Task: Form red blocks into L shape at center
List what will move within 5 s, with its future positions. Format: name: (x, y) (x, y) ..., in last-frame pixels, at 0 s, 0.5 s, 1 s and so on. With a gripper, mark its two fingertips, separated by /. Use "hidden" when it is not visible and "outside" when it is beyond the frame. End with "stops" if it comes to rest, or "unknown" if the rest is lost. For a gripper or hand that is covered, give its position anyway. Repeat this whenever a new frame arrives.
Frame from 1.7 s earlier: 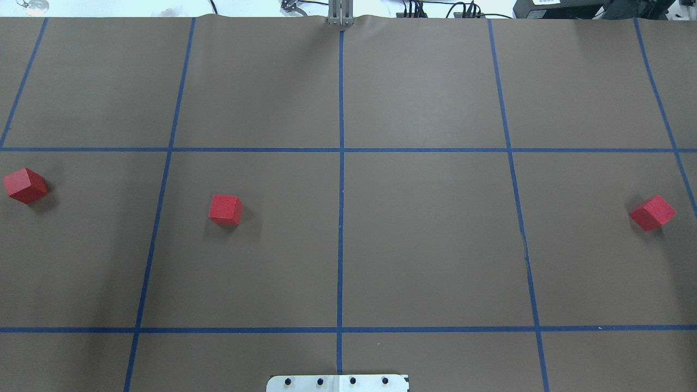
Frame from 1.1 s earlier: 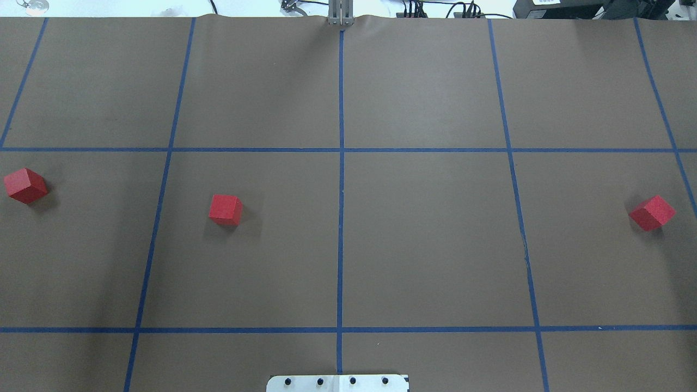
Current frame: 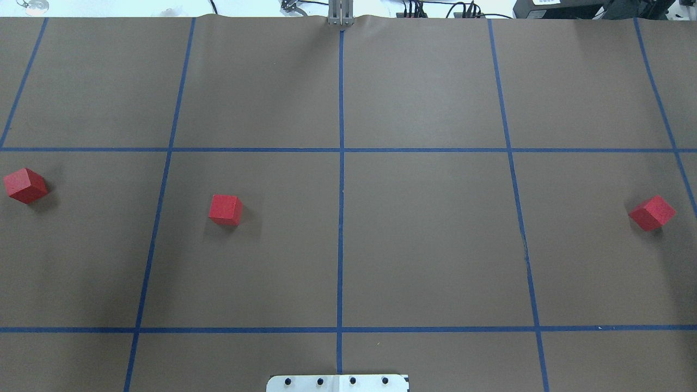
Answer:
red cube: (652, 213) (652, 213) (652, 213) (652, 213) (652, 213) (649, 213) (625, 191) (551, 168) (448, 178) (369, 214) (343, 236)
robot's right gripper: outside outside (690, 191)/outside (651, 207)/(679, 187) (645, 216)/(673, 197) (643, 220)/(663, 207) (628, 204)/(644, 194) (545, 161)/(566, 158) (429, 169)/(453, 170) (351, 214)/(376, 214) (330, 237)/(354, 236)

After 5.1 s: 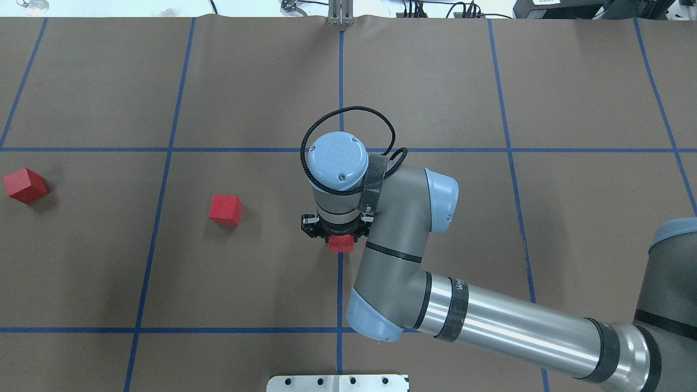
robot's left gripper: outside outside outside outside outside outside/(20, 132) (115, 165)/(149, 175) (194, 218)/(233, 221) (202, 218)/(239, 221) (204, 213)/(243, 218) (208, 207)/(245, 213)
robot's right gripper: (330, 238)/(354, 238) (329, 240)/(353, 239) (326, 238)/(354, 238) (317, 232)/(358, 232) (351, 180)/(395, 182) (469, 110)/(515, 109) (633, 92)/(677, 83) outside outside stops

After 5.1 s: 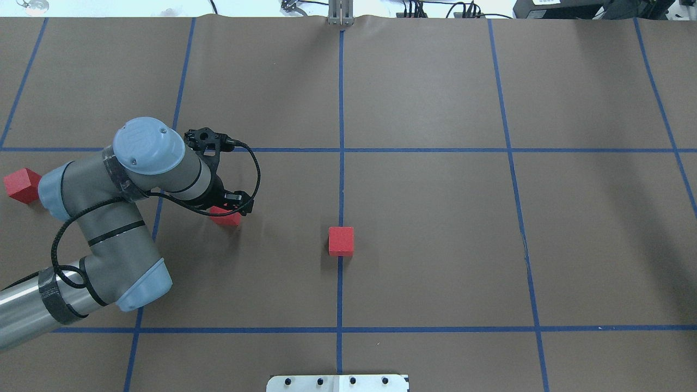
red cube: (225, 210) (230, 209) (249, 198) (287, 203) (324, 208) (338, 216) (340, 218) stops
robot's left gripper: (208, 207)/(245, 213) (217, 206)/(241, 210) (239, 193)/(262, 196) (289, 185)/(313, 186) (321, 201)/(345, 201) (328, 213)/(352, 214) (329, 218)/(353, 218) stops

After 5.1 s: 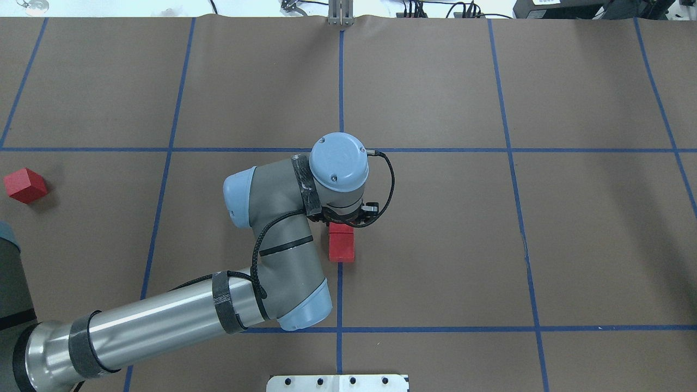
robot's left gripper: (330, 222)/(354, 223) (330, 223)/(354, 224) (330, 222)/(354, 224) (329, 221)/(357, 223) (323, 211)/(364, 213) (316, 182)/(359, 187) (262, 149)/(302, 161) (155, 134)/(190, 154) (46, 124)/(74, 151) (3, 149)/(15, 178) outside/(5, 191)

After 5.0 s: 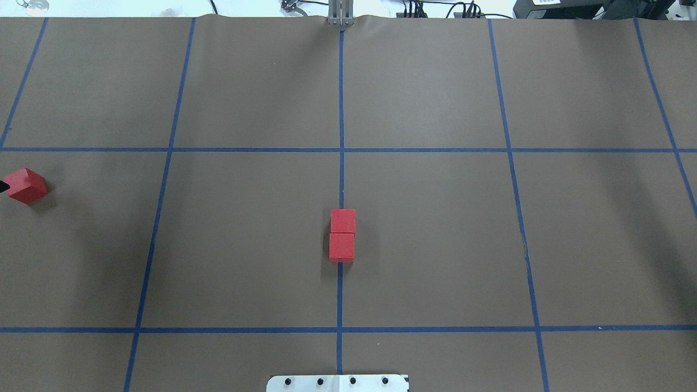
red cube: (26, 185) (26, 185) (26, 185) (26, 185) (26, 185) (27, 185) (33, 185) (67, 154) (162, 84) (220, 91) (266, 123)
robot's left gripper: outside/(5, 191) outside/(9, 193) outside/(11, 195) (7, 169)/(23, 197) (13, 174)/(28, 202) (13, 185)/(27, 212) (23, 190)/(31, 207) (74, 144)/(83, 160) (156, 83)/(163, 103) (208, 62)/(215, 84) (259, 124)/(266, 146)

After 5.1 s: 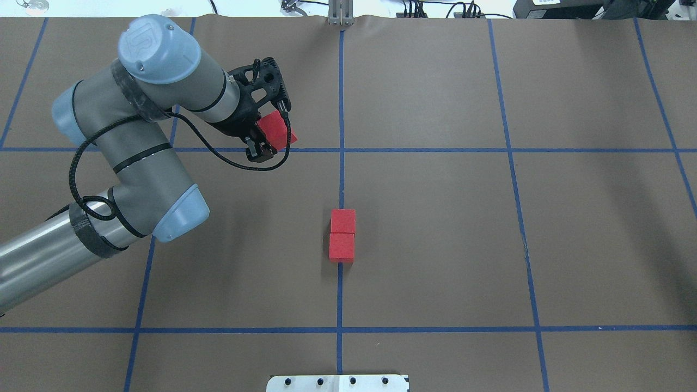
red cube: (277, 131) (282, 156) (302, 195) (315, 209) (317, 216) (318, 221) (317, 223) stops
robot's left gripper: (266, 131)/(272, 154) (272, 157)/(273, 180) (292, 186)/(289, 209) (303, 200)/(300, 222) (306, 209)/(303, 231) (307, 212)/(303, 234) (306, 214)/(302, 236) stops

